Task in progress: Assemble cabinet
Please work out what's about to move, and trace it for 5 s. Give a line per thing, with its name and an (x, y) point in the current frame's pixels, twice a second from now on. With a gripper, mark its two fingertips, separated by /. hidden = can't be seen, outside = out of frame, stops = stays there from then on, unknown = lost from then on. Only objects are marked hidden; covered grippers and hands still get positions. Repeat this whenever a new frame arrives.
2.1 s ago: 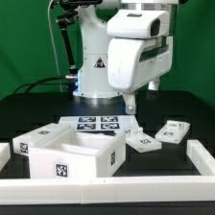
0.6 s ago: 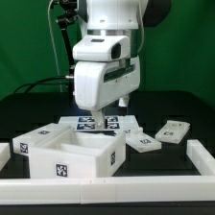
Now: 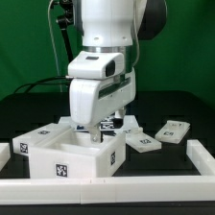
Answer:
white cabinet body: (79, 155) (79, 155) (79, 155) (79, 154) (82, 154) (90, 155) (104, 157) (133, 158) (150, 157) (168, 157) (168, 157)
gripper: (98, 142)/(116, 128) (100, 151)/(117, 136) (107, 146)/(112, 142) (109, 144)/(109, 144) (109, 143)/(110, 142) (110, 142)/(110, 141) (122, 144)/(122, 143) (140, 146)/(140, 145) (160, 145)/(160, 144) (173, 145)/(172, 145) (168, 141)/(166, 135)

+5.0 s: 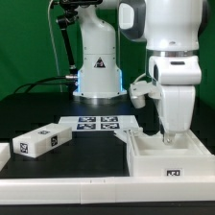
white cabinet door with handle: (173, 132) (173, 132) (173, 132) (173, 132) (173, 132) (173, 132) (173, 132) (173, 132) (171, 128) (168, 121) (170, 122)
gripper: (168, 141)/(166, 135) (160, 119)/(167, 110) (158, 120)/(168, 110) (166, 119)/(177, 110) (172, 124)/(181, 115) (169, 133)/(179, 122) (172, 131)/(176, 126) (174, 129)/(175, 128) (174, 123)/(174, 122) (166, 118)/(166, 117) (168, 118)/(167, 117)

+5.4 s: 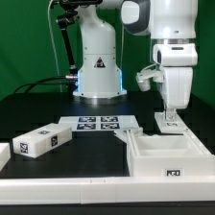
white cabinet door with handle: (171, 122) (170, 122) (166, 124) (169, 124) (171, 127) (171, 128) (174, 133) (177, 138) (179, 142) stops
gripper: (170, 119)/(170, 118) (170, 119)/(169, 118) (166, 120)/(166, 119) (169, 120)/(168, 119) (171, 123)/(170, 122) (171, 125)/(170, 124) (172, 127)/(171, 126) (176, 134)/(175, 133) (179, 141)/(178, 140) (178, 141)/(176, 138) (179, 127)/(170, 116)

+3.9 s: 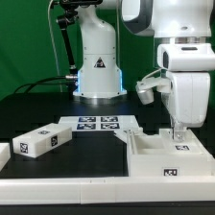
gripper: (179, 140)/(178, 139) (178, 142)/(177, 139) (179, 133)/(171, 123) (178, 108)/(167, 98) (176, 111)/(155, 101) (175, 112)/(153, 101) (155, 111)/(130, 100) (151, 115)/(128, 102) (149, 131)/(127, 117) (147, 134)/(126, 119) (147, 135)/(131, 124)

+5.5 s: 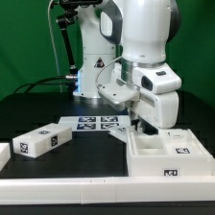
white cabinet door with handle: (132, 137) (132, 137) (128, 118) (128, 116) (130, 118) (132, 120) (136, 122) (139, 122) (138, 122) (138, 124) (138, 126)
gripper: (139, 131)/(136, 128) (138, 129)/(136, 128) (137, 113)/(136, 112) (134, 109)/(133, 108) (138, 113)/(137, 111) (140, 114)/(139, 113) (145, 116)/(144, 115) (146, 115)/(146, 114) (145, 116)/(145, 114) (145, 118)/(144, 116) (145, 120)/(144, 118)

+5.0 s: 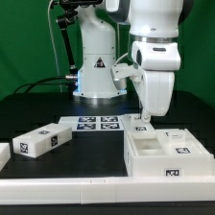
white cabinet door with handle: (138, 126) (142, 131) (146, 137) (150, 143) (150, 145) stops
gripper: (145, 120)/(144, 118) (147, 122)/(146, 121) (151, 129)/(151, 128) (157, 137)/(156, 136) (158, 140)/(157, 138) (161, 132)/(153, 124) (145, 108)/(143, 102) (152, 103)/(153, 98) (151, 103)/(154, 99) (144, 111)/(165, 106) (141, 115)/(171, 109)

